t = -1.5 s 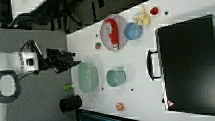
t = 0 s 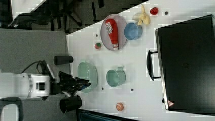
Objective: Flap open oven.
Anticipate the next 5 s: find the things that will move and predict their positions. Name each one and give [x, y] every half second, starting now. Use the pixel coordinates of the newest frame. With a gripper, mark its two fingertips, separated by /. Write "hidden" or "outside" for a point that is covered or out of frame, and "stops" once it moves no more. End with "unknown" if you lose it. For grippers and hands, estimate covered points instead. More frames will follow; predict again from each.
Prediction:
oven door with black handle: [158, 66] [158, 66] [158, 66] [158, 66] [158, 65] [155, 65] [153, 65] stops
robot gripper: [89, 81]/[91, 84] [110, 70]/[113, 72] [139, 65]/[143, 66] [149, 65]/[152, 67] [156, 66]/[159, 67] [151, 65]/[154, 66] [147, 63]/[148, 65] [145, 65]/[146, 66] [144, 67]/[146, 68] [127, 62]/[129, 63] [107, 56]/[109, 58]

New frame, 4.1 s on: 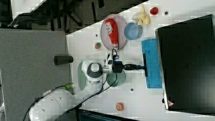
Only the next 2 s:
robot gripper: [144, 67]/[145, 68] [124, 61]/[126, 63] [105, 56]/[107, 59] [92, 65]/[94, 68] [79, 74]/[80, 78]

